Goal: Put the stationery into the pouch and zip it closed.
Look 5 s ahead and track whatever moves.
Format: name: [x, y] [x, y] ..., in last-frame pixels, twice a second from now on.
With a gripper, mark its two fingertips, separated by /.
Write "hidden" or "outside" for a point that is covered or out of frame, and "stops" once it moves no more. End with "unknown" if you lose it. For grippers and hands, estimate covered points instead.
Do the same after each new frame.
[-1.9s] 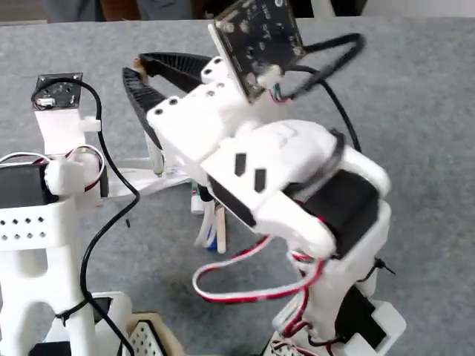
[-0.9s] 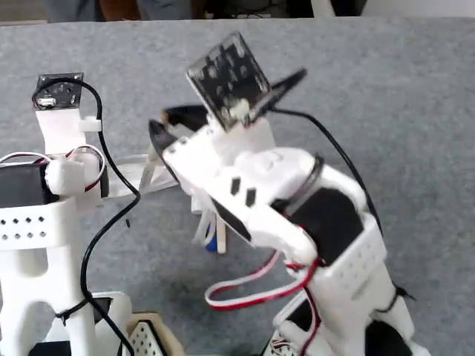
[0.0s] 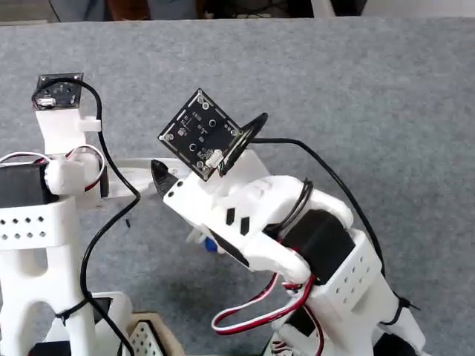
translucent zipper pouch: [141, 177] [138, 174] [135, 172] stops
pastel pink and blue pen: [220, 204] [220, 204] [220, 204] [220, 204] [220, 204] [220, 204] [222, 204] [223, 204] [233, 203] [229, 176] [222, 119]
left gripper: [96, 187]/[101, 182] [92, 187]/[96, 183] [87, 188]/[91, 183] stops
right gripper: [154, 162]/[183, 131] [173, 166]/[195, 141] [192, 169]/[208, 152] [204, 171]/[218, 159] [212, 169]/[228, 161] [215, 170]/[231, 164] [216, 173]/[231, 168] [216, 177]/[231, 172] [221, 177]/[232, 173] [216, 147]/[226, 143] [209, 84]/[221, 79]

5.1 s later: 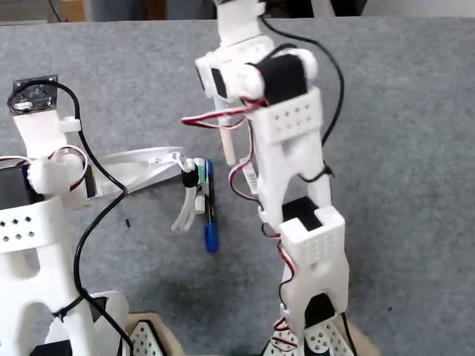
translucent zipper pouch: [134, 171] [139, 174] [139, 174] [139, 177] [139, 177] [139, 177] [137, 177] [134, 177] [133, 177] [130, 177] [123, 176]
pastel pink and blue pen: [220, 106] [230, 76] [226, 89] [232, 152] [160, 138] [137, 126] [135, 130] [135, 159] [130, 182] hidden hidden
left gripper: [85, 188]/[89, 183] [91, 188]/[96, 184] [91, 188]/[96, 184] [92, 192]/[96, 188] [92, 192]/[96, 188] [92, 192]/[96, 188] [89, 193]/[93, 188] [85, 193]/[90, 188] [84, 193]/[88, 188] [81, 193]/[85, 188] [72, 194]/[76, 189]
right gripper: [207, 70]/[220, 65] [206, 42]/[223, 31] [196, 47]/[213, 33] [204, 122]/[220, 108] [130, 101]/[145, 87] [115, 80]/[132, 71] [126, 83]/[143, 76] [141, 138]/[155, 128] [147, 184]/[166, 154] [169, 165]/[201, 123] [204, 136]/[233, 118]

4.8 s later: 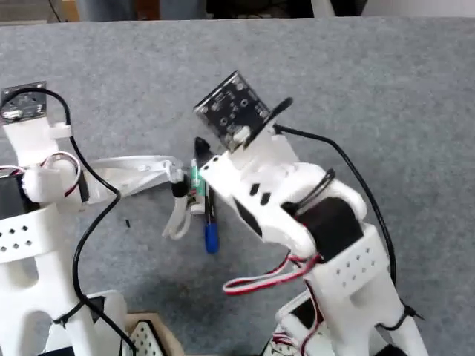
translucent zipper pouch: [127, 177] [120, 175] [120, 175] [120, 175] [120, 175] [120, 175] [120, 175] [120, 175] [120, 175] [127, 177] [141, 182]
blue and black marker: [210, 205] [210, 205] [210, 205] [210, 205] [210, 205] [212, 205] [216, 203] [222, 181] [230, 150] [229, 140] [204, 140]
green and white glue stick: [198, 186] [198, 186] [198, 186] [198, 186] [193, 187] [187, 188] [187, 188] [187, 188] [187, 188] [191, 187] [202, 187]
left gripper: [77, 193]/[82, 188] [66, 195]/[70, 191] [66, 195]/[70, 191] [66, 195]/[70, 191] [66, 195]/[70, 191] [66, 195]/[70, 191] [66, 195]/[70, 191] [66, 195]/[70, 191] [66, 195]/[70, 191] [75, 194]/[80, 190] [91, 194]/[96, 190]
right gripper: [199, 139]/[230, 117] [209, 136]/[236, 123] [209, 153]/[232, 143] [204, 164]/[225, 157] [198, 172]/[219, 166] [199, 175]/[216, 170] [202, 170]/[213, 166] [205, 148]/[215, 143] [216, 109]/[226, 105] [208, 90]/[221, 83] [172, 90]/[187, 79]

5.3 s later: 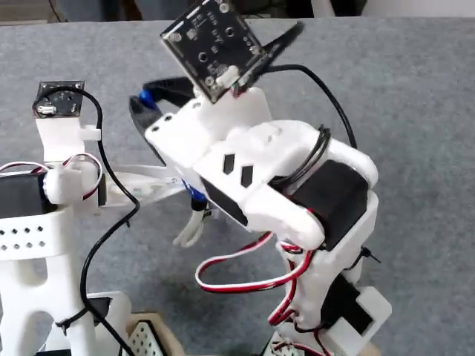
translucent zipper pouch: [145, 184] [155, 186] [165, 188] [174, 190] [170, 189] [166, 188] [166, 191] [159, 186] [156, 185] [153, 184] [150, 184]
blue and black marker: [174, 147] [166, 142] [158, 138] [150, 133] [168, 152] [185, 175] [166, 191] [163, 179] [157, 181] [151, 183] [145, 185]
green and white glue stick: [210, 190] hidden hidden hidden hidden hidden hidden hidden hidden hidden [223, 183]
left gripper: [95, 195]/[99, 191] [105, 195]/[110, 191] [115, 195]/[120, 191] [125, 195]/[130, 191] [120, 194]/[125, 190] [117, 193]/[122, 189] [117, 192]/[122, 188] [111, 191]/[116, 187] [107, 190]/[112, 186] [104, 190]/[108, 186] [99, 190]/[104, 185]
right gripper: [133, 99]/[147, 88] [129, 91]/[143, 80] [124, 83]/[140, 73] [120, 75]/[136, 65] [148, 115]/[163, 104] [178, 162]/[190, 148] [188, 204]/[197, 191] [174, 185]/[196, 158] [184, 169]/[204, 144] [194, 153]/[212, 131] [211, 134]/[231, 116]

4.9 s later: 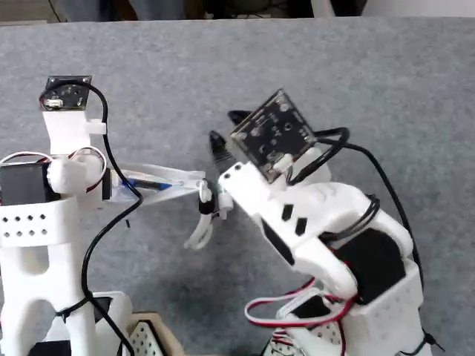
green and white glue stick: [223, 183] [223, 183] [224, 183] [226, 182] [227, 182] [228, 182] [226, 179] [231, 151] [220, 119] [212, 116] [212, 132]
right gripper: [212, 133]/[231, 114] [207, 137]/[232, 123] [214, 152]/[236, 142] [214, 161]/[235, 153] [215, 170]/[233, 164] [216, 172]/[233, 166] [215, 169]/[232, 163] [219, 139]/[237, 133] [205, 104]/[224, 96] [191, 102]/[212, 89] [185, 122]/[210, 103]

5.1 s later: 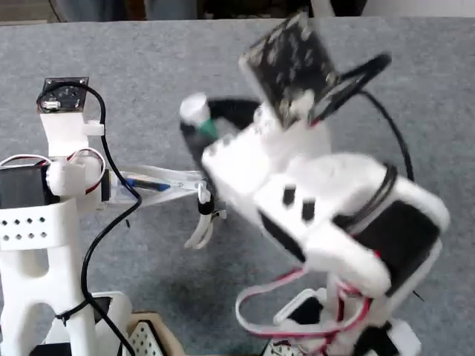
translucent zipper pouch: [149, 185] [150, 187] [150, 187] [151, 189] [152, 191] [149, 194] [146, 196] [146, 191] [147, 189] stops
green and white glue stick: [212, 135] [157, 176] [149, 183] [148, 194] [165, 205] [157, 212] [151, 220] [151, 220] [145, 202] [145, 194] [147, 198]
right gripper: [184, 126]/[209, 105] [136, 180]/[154, 158] [125, 187]/[144, 165] [128, 200]/[145, 177] [145, 213]/[161, 191] [139, 220]/[153, 197] [134, 227]/[148, 205] [135, 228]/[149, 206] [128, 209]/[142, 188] [128, 201]/[142, 181] [131, 205]/[145, 185]

